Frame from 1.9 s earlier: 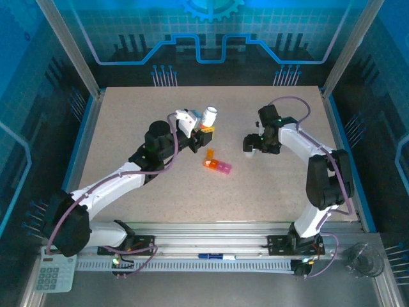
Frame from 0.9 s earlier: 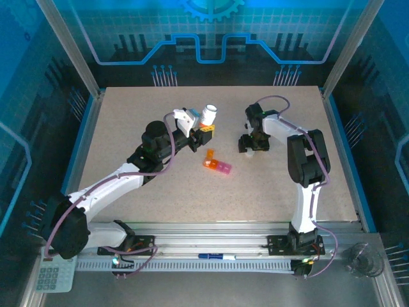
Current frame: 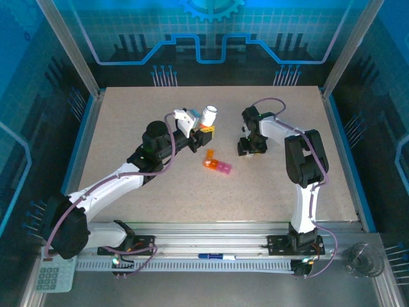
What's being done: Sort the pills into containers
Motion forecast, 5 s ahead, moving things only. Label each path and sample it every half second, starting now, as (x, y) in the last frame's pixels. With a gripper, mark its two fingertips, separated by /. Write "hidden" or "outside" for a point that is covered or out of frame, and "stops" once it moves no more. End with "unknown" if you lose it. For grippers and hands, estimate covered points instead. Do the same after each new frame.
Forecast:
white pill bottle with orange label: (207, 118) (207, 118) (207, 118) (207, 120) (207, 123) (207, 126) (208, 130) (211, 139) (213, 143) stops
robot's left gripper: (206, 119)/(213, 127) (206, 119)/(213, 127) (206, 120)/(213, 128) (206, 121)/(213, 128) (206, 124)/(213, 131) (205, 127)/(212, 134) (205, 130)/(212, 138) (206, 140)/(213, 147) (209, 143)/(215, 150) (212, 140)/(218, 147) (212, 140)/(218, 148)
robot's right gripper: (243, 155)/(255, 154) (243, 155)/(254, 154) (244, 155)/(255, 154) (245, 154)/(253, 154) (244, 151)/(252, 150) (244, 150)/(253, 150) (243, 151)/(251, 150) (236, 129)/(245, 129) (231, 129)/(239, 129) (225, 134)/(233, 133) (221, 138)/(228, 136)

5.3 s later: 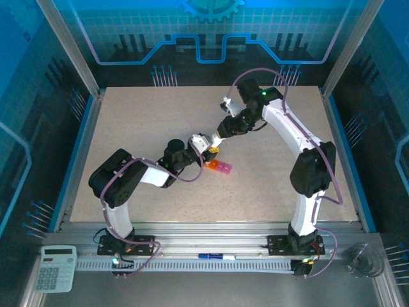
robot's right gripper: (219, 137)/(226, 136) (218, 141)/(224, 139) (215, 141)/(222, 141) (214, 140)/(221, 141) (209, 137)/(220, 139) (212, 115)/(224, 121) (230, 116)/(242, 121) (231, 117)/(243, 117) (218, 128)/(229, 124) (216, 132)/(226, 129) (216, 133)/(223, 130)

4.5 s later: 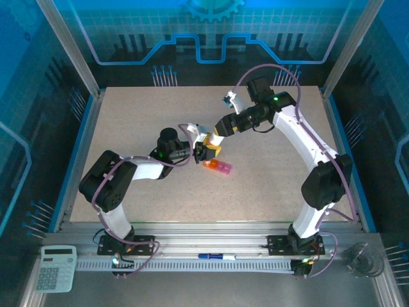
robot's right gripper: (215, 133)/(226, 129) (216, 133)/(223, 130) (214, 135)/(222, 135) (211, 135)/(222, 136) (220, 127)/(233, 126) (218, 129)/(228, 124) (217, 133)/(224, 130) (217, 133)/(221, 132) (214, 134)/(220, 135) (213, 130)/(220, 132) (223, 118)/(236, 122)

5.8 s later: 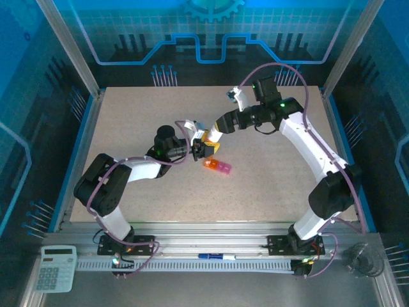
robot's right gripper: (216, 126)/(227, 121) (215, 130)/(223, 126) (215, 130)/(220, 128) (214, 130)/(222, 132) (219, 122)/(233, 124) (216, 127)/(227, 121) (214, 129)/(223, 125) (215, 130)/(221, 127) (214, 132)/(221, 132) (212, 131)/(225, 132) (220, 123)/(232, 119)

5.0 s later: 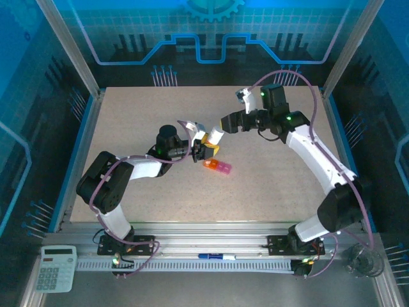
robot's right gripper: (220, 123)/(232, 119) (214, 130)/(223, 125) (214, 133)/(220, 130) (213, 133)/(220, 132) (211, 135)/(222, 137) (219, 126)/(233, 126) (218, 121)/(230, 118) (213, 129)/(222, 126) (214, 129)/(220, 128) (213, 129)/(220, 130) (212, 120)/(225, 122)

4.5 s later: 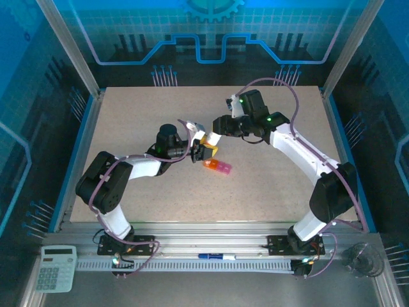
robot's right gripper: (213, 129)/(220, 130) (212, 120)/(225, 122) (219, 123)/(231, 118) (215, 131)/(226, 125) (216, 132)/(221, 129) (215, 133)/(221, 133) (212, 131)/(225, 132) (224, 124)/(236, 120) (219, 125)/(230, 119) (215, 131)/(222, 127) (215, 132)/(220, 131)

